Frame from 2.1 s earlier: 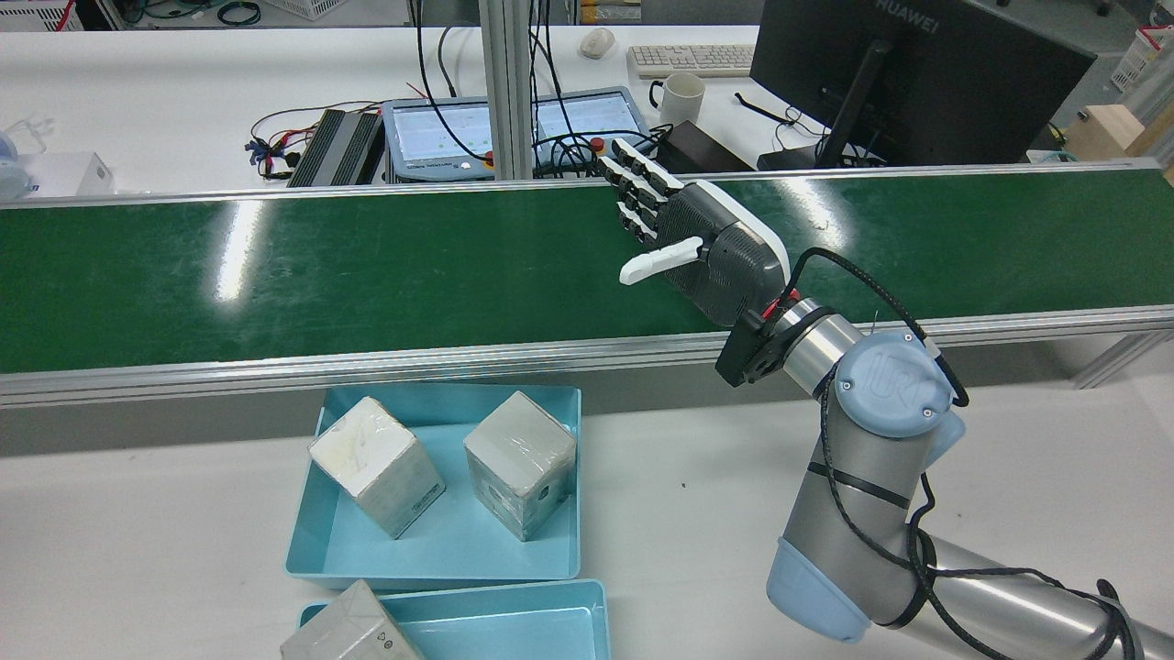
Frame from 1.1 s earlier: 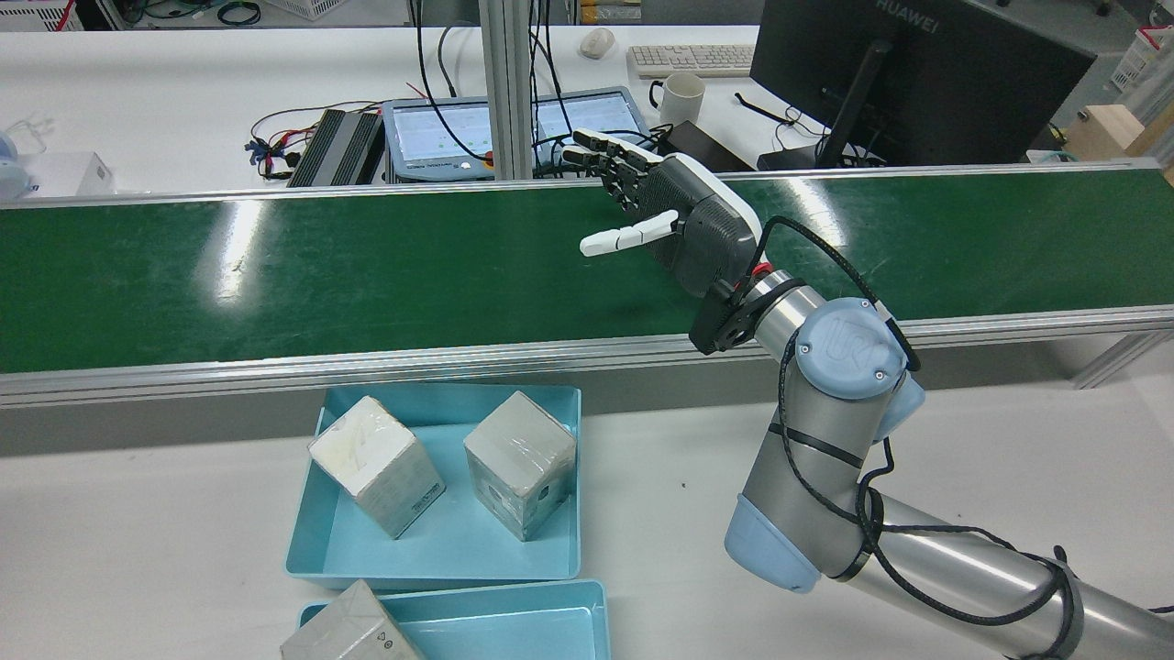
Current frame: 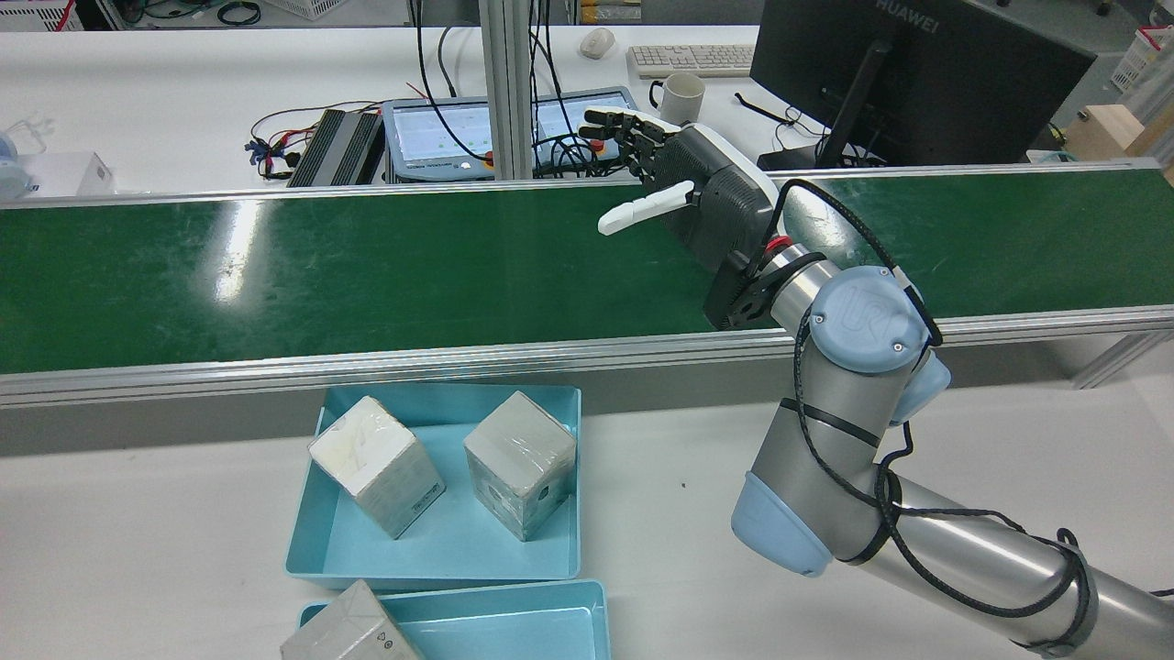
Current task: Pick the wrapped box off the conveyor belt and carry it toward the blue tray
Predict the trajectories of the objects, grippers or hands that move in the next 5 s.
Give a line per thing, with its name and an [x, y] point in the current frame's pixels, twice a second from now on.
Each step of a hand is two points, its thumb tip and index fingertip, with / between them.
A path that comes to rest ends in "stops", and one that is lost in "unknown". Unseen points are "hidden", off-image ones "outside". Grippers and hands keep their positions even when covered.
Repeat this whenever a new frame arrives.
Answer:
plastic-wrapped white box: hidden hidden [2, 247] [10, 239] [19, 231] [37, 220] [59, 214] [81, 210] [111, 208] [145, 207] [180, 205]
five-fingered robot hand: [602, 227]/[587, 112] [596, 203]/[587, 91] [620, 197]/[614, 88] [617, 185]/[606, 84] [612, 173]/[594, 81] [604, 186]/[585, 93] [600, 193]/[581, 93] [600, 193]/[581, 89] [596, 198]/[580, 97] [590, 206]/[578, 108] [587, 211]/[579, 111]

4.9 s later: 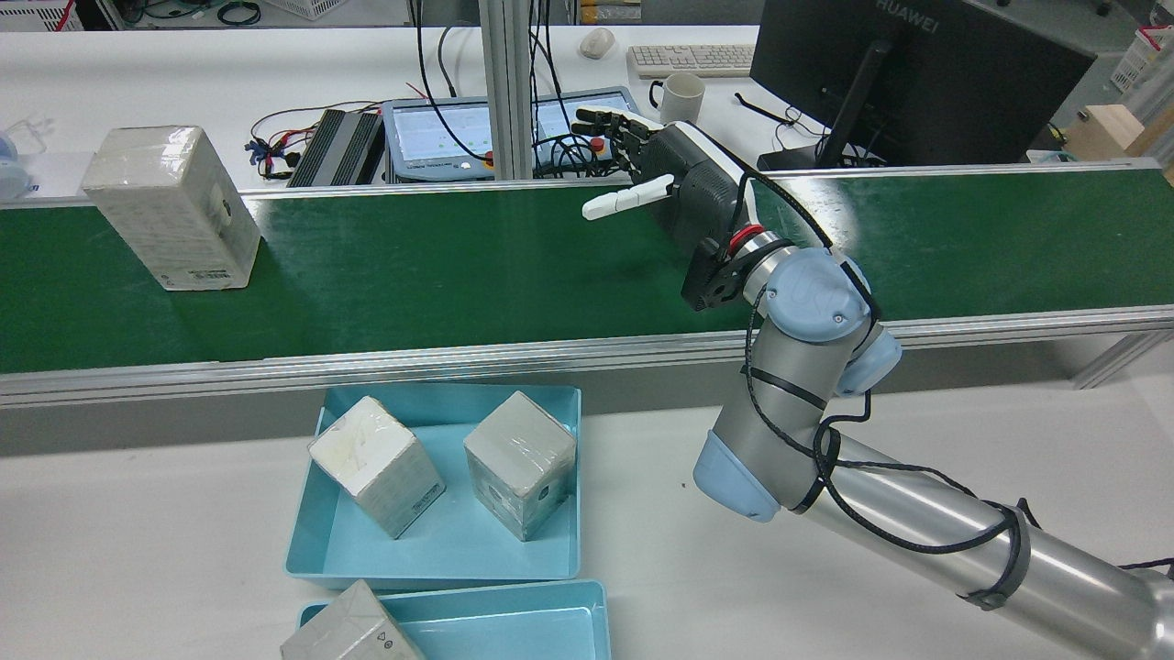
plastic-wrapped white box: [172, 205] [209, 204] [245, 202] [280, 202] [315, 200] [349, 198] [383, 197] [417, 196] [452, 195] [487, 194] [521, 193]
robot's right hand: [604, 152] [608, 152] [607, 148] [607, 148] [606, 147] [606, 147] [605, 146] [605, 148] [594, 171] stops

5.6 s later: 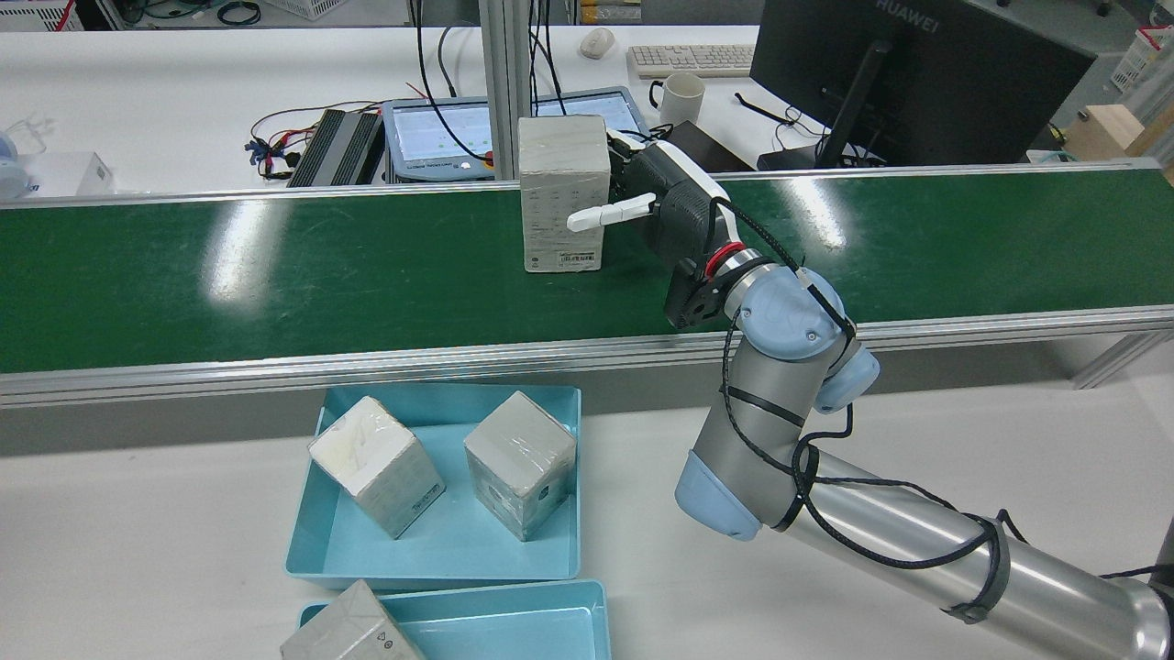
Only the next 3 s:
plastic-wrapped white box: [563, 193] [571, 193] [579, 194] [530, 230] [461, 334] [447, 405] [437, 457]
five-fingered robot hand: [570, 224]/[567, 128] [573, 225]/[569, 135] [576, 227]/[572, 142] [528, 242]/[531, 161] [459, 339]/[452, 254] [452, 440]/[429, 330] [462, 515]/[415, 376]

